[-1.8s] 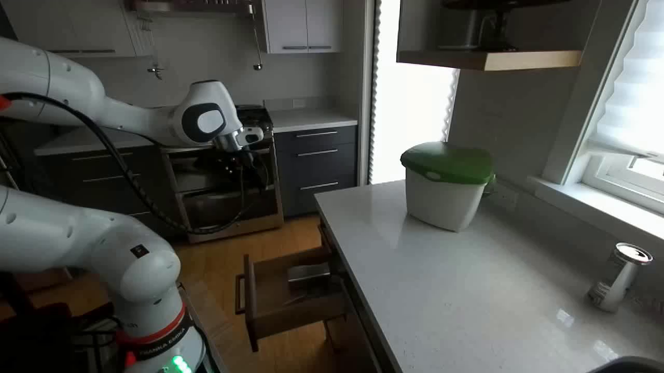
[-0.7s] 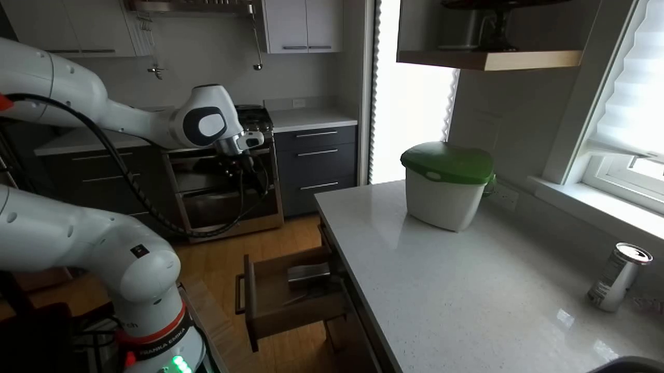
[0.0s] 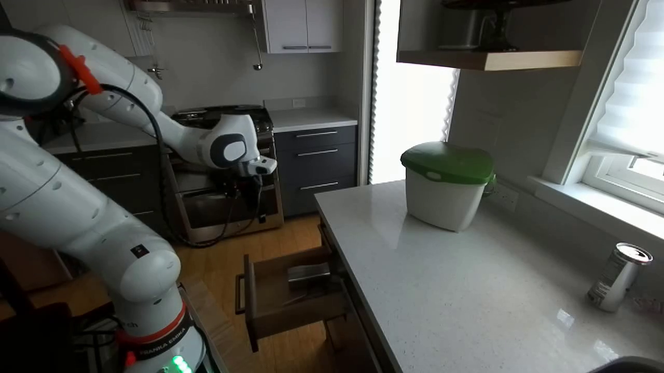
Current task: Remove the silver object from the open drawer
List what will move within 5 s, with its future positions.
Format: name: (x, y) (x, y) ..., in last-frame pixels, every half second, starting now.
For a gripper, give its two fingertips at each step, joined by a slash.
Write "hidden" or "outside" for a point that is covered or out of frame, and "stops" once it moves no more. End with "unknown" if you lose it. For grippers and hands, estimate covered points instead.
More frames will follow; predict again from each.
gripper: (264, 222)/(253, 212) (272, 239)/(268, 225) (273, 246)/(269, 231) (273, 246)/(269, 231) (276, 246)/(274, 231) (284, 258)/(283, 244) (293, 274)/(290, 261) (300, 281)/(298, 267) (306, 282)/(303, 268) (307, 284)/(304, 270) (302, 284)/(298, 270)

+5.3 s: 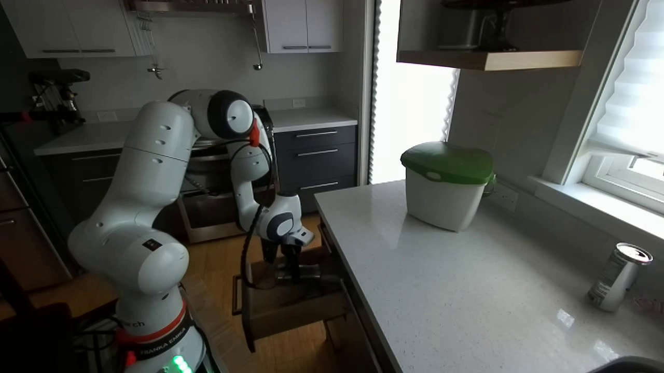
silver metal cup: (298, 274) (291, 270) (281, 269) (271, 267) (277, 248) (282, 229) (283, 214) (280, 200) (296, 193) (312, 192) (324, 188)
gripper: (296, 283)/(291, 269) (289, 277)/(284, 264) (279, 275)/(273, 263) (269, 274)/(260, 262) (273, 256)/(261, 245) (287, 230)/(275, 219) (286, 224)/(271, 215) (282, 209)/(265, 200) (298, 204)/(284, 192) (311, 203)/(302, 188) (319, 198)/(318, 182)

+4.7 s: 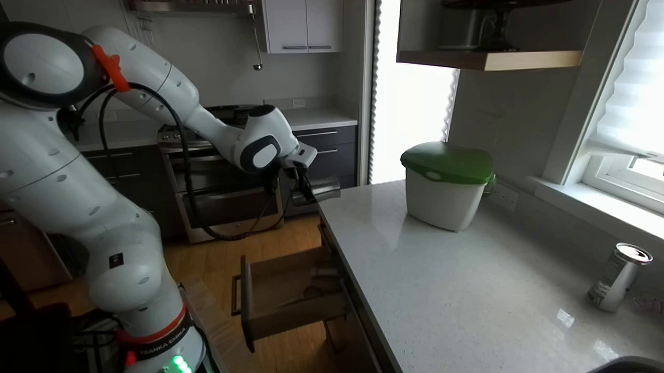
silver metal cup: (316, 192) (331, 184) (336, 184) (346, 186) (356, 195) (362, 202) (366, 204) stops
gripper: (315, 202)/(309, 186) (326, 194)/(328, 178) (332, 194)/(335, 178) (340, 195)/(344, 180) (351, 204)/(356, 188) (356, 210)/(362, 195) (361, 211)/(367, 197) (361, 211)/(368, 197) stops

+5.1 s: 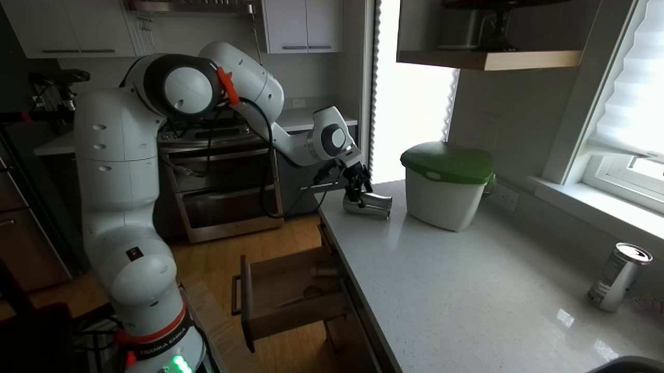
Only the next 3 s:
gripper: (364, 207)/(371, 193) (364, 201)/(371, 187) (361, 194)/(368, 181) (357, 188)/(363, 174) (354, 184)/(360, 171) (345, 172)/(346, 160) (324, 163)/(318, 155)

